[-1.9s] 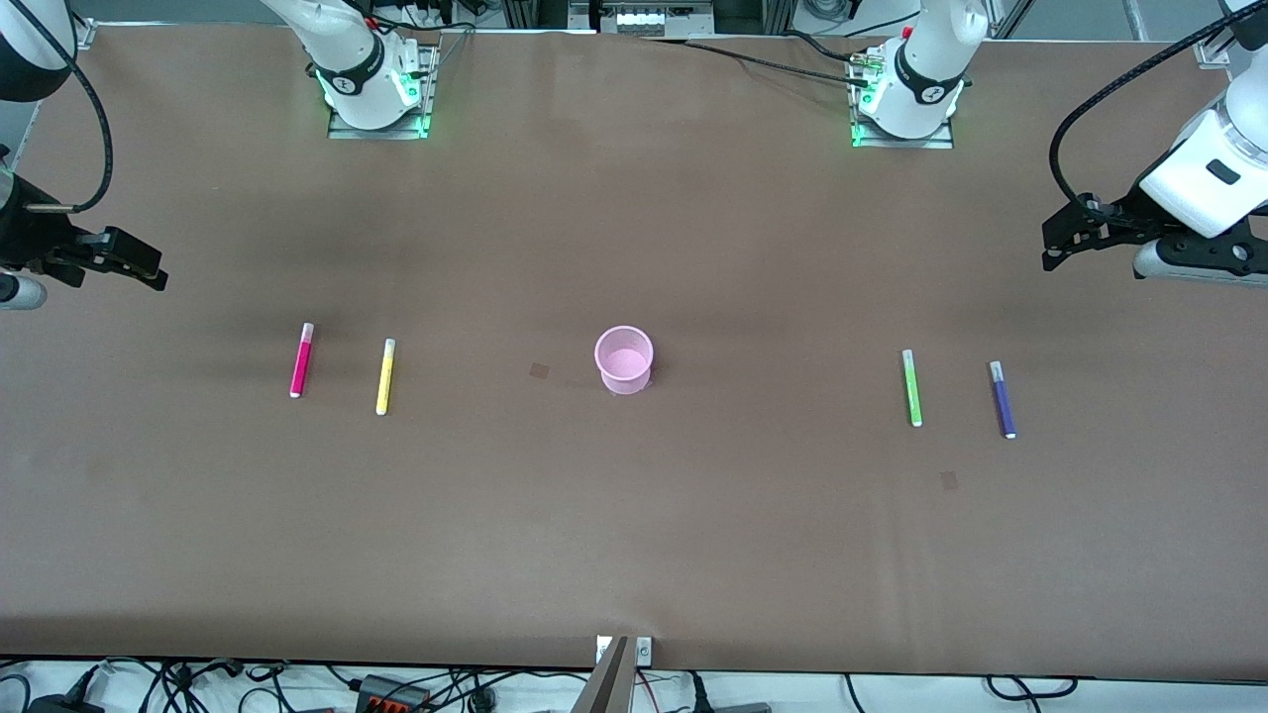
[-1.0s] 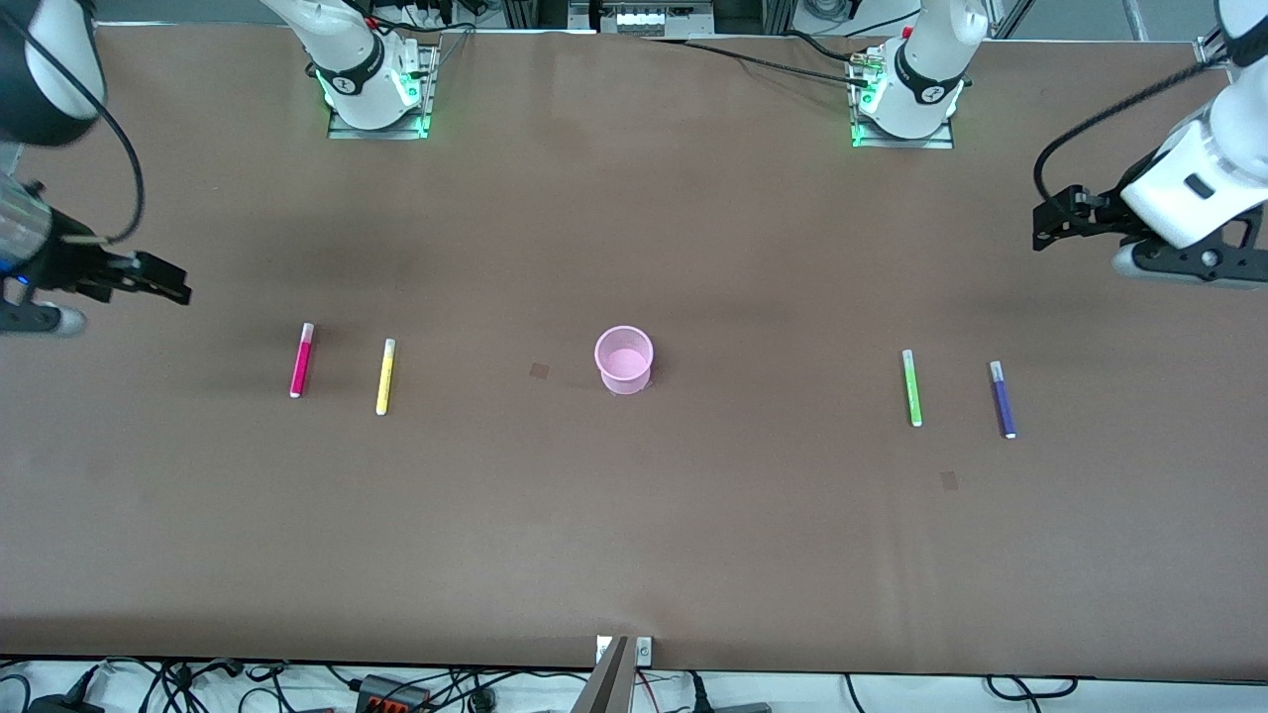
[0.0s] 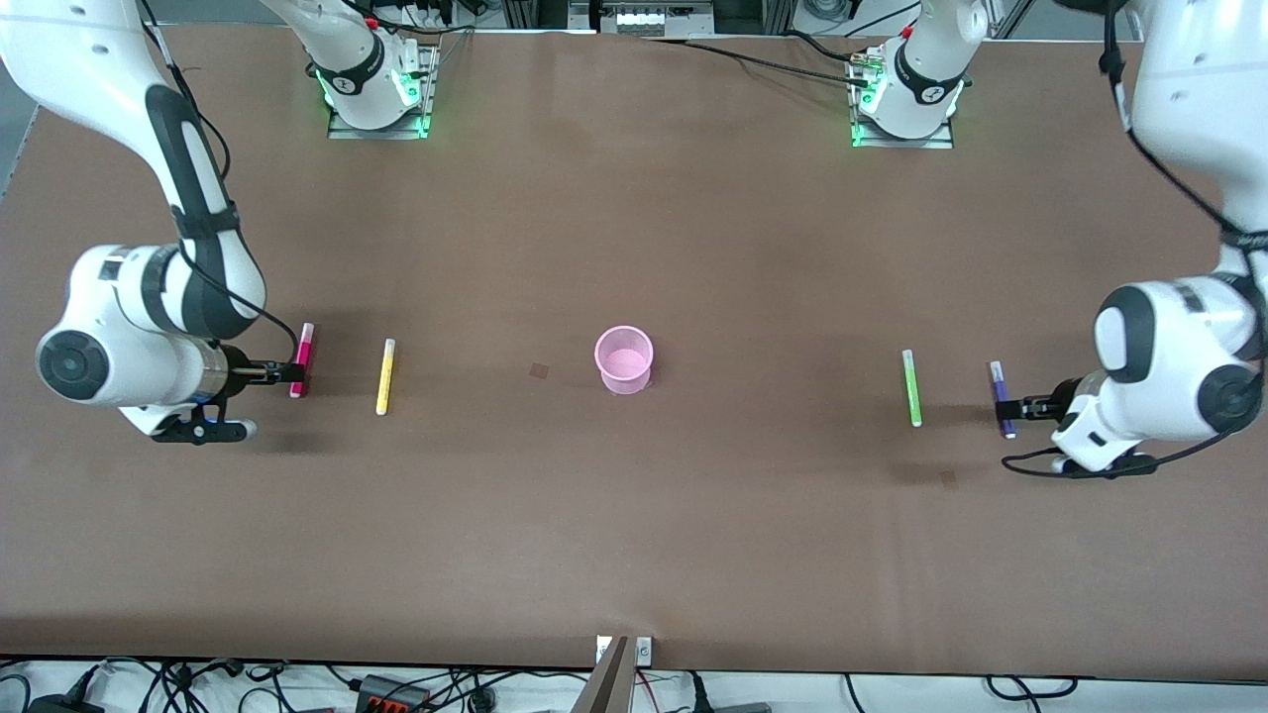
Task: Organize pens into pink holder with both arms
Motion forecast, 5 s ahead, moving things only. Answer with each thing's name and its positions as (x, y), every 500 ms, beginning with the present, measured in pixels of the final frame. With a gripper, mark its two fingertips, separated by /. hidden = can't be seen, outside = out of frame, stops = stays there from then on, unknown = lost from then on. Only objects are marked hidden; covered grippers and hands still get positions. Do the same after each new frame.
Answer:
pink pen: (301, 360) (301, 360) (301, 360) (303, 360) (303, 360) (303, 360) (302, 360) (298, 365) (270, 387) (315, 400) (339, 410)
purple pen: (1002, 398) (1002, 398) (1002, 398) (999, 398) (981, 389) hidden hidden (619, 357) (595, 343) (614, 347) (621, 355)
robot's left gripper: (1000, 409)/(1054, 406) (972, 427)/(1023, 426) (974, 417)/(1014, 419) (993, 419)/(1003, 419) (988, 422)/(998, 423) (902, 378)/(912, 383) (710, 329)/(717, 339) (599, 349)/(602, 360) (569, 335)/(570, 345) (597, 343)/(598, 353) (600, 338)/(600, 350)
robot's right gripper: (240, 373)/(295, 374) (252, 369)/(304, 371) (262, 376)/(313, 377) (274, 371)/(314, 372) (280, 370)/(311, 371) (284, 372)/(305, 372) (283, 377)/(304, 377) (289, 379)/(299, 379) (258, 407)/(268, 404) (318, 417)/(328, 410) (350, 422)/(358, 413)

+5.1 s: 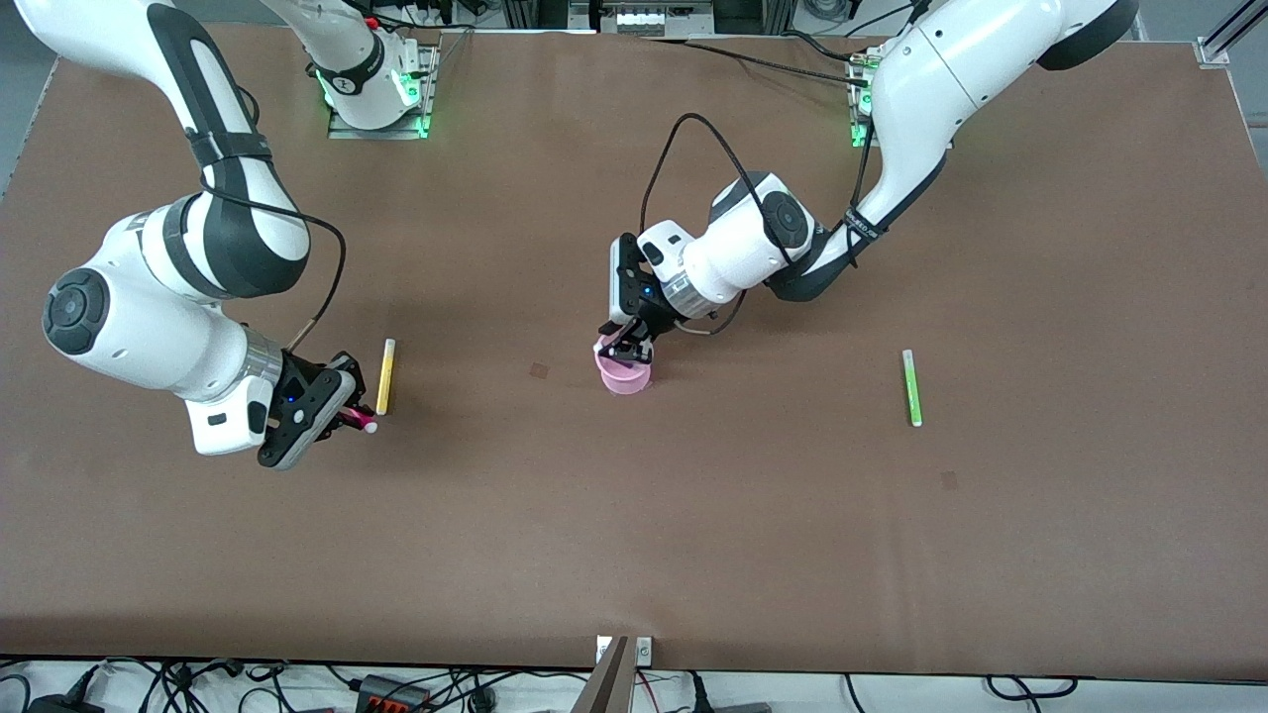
pink pen: (345, 412) (420, 393) (494, 373) (569, 353) (635, 336) (655, 342) (666, 345) (667, 345) (661, 346) (649, 349) (638, 355)
robot's left gripper: (601, 334)/(601, 354) (614, 321)/(616, 374) (721, 330)/(732, 389) (843, 363)/(877, 409) (969, 387)/(1033, 408) (1055, 405)/(1130, 417) (1070, 382)/(1152, 387) (1061, 353)/(1138, 352) (1077, 304)/(1151, 303) (1051, 289)/(1128, 292) (1054, 287)/(1131, 289)
robot's right gripper: (359, 423)/(366, 414) (416, 416)/(423, 405) (469, 411)/(474, 399) (587, 365)/(590, 353) (649, 340)/(650, 329) (669, 350)/(669, 340) (684, 352)/(684, 342) (682, 346)/(682, 336) (675, 343)/(675, 333) (664, 338)/(664, 328) (659, 344)/(658, 334)

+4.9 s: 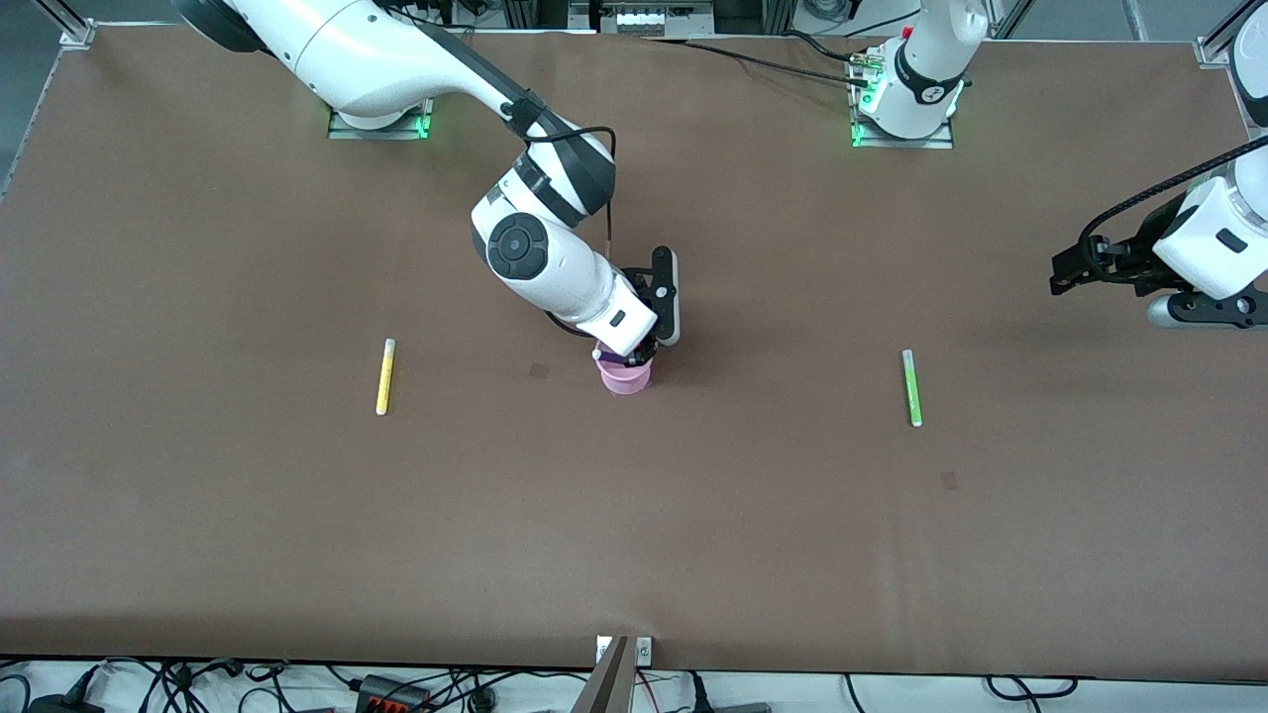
robot's left gripper: (1055, 288)/(1132, 290) (1051, 287)/(1128, 289) (1050, 287)/(1127, 289) (1049, 286)/(1126, 289) (1049, 286)/(1126, 289) (1049, 286)/(1126, 289) (1049, 276)/(1126, 278) (1059, 269)/(1139, 271) (1060, 265)/(1141, 271) (1063, 250)/(1142, 256) (1063, 250)/(1143, 256)
robot's right gripper: (659, 344)/(659, 334) (659, 344)/(659, 334) (660, 351)/(660, 341) (657, 355)/(657, 345) (651, 372)/(652, 330) (654, 364)/(658, 307) (584, 371)/(612, 313) (475, 379)/(522, 336) (359, 375)/(418, 351) (243, 359)/(307, 361) (86, 327)/(155, 345)

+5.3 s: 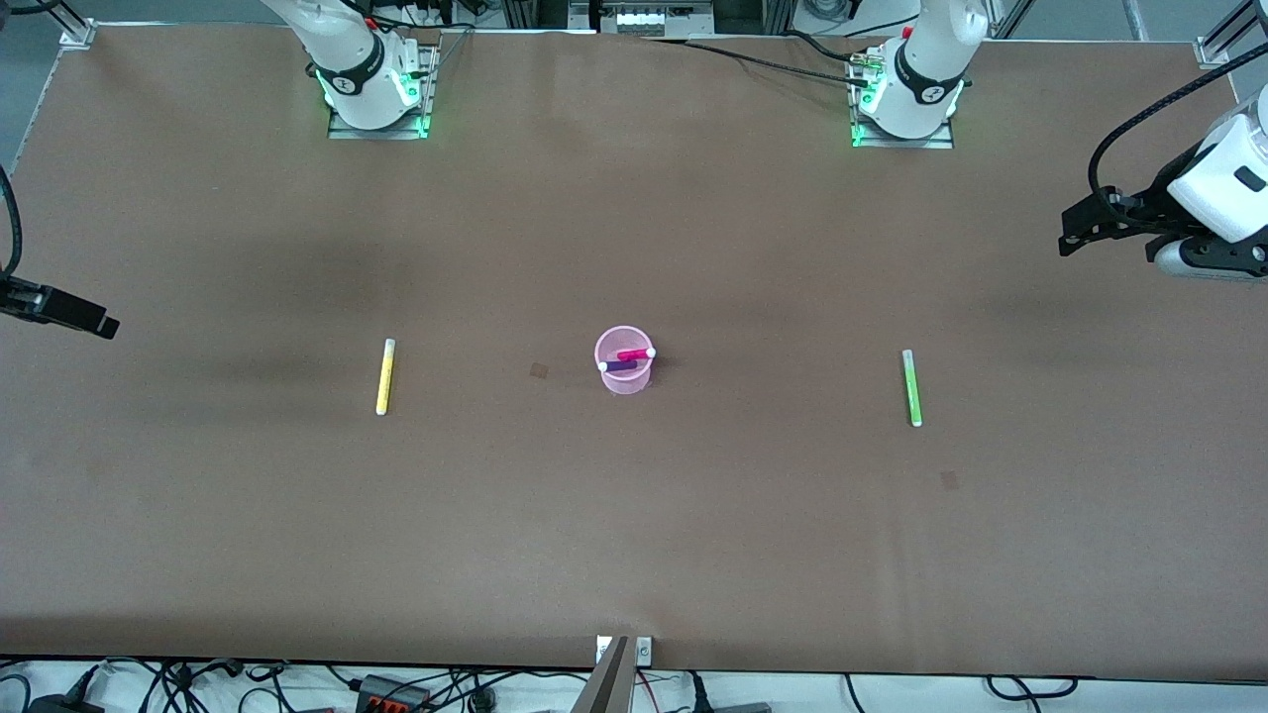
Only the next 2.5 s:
robot's right gripper: (38, 314)/(111, 330) (60, 294)/(136, 303) (77, 281)/(154, 285) (84, 282)/(161, 286) stops

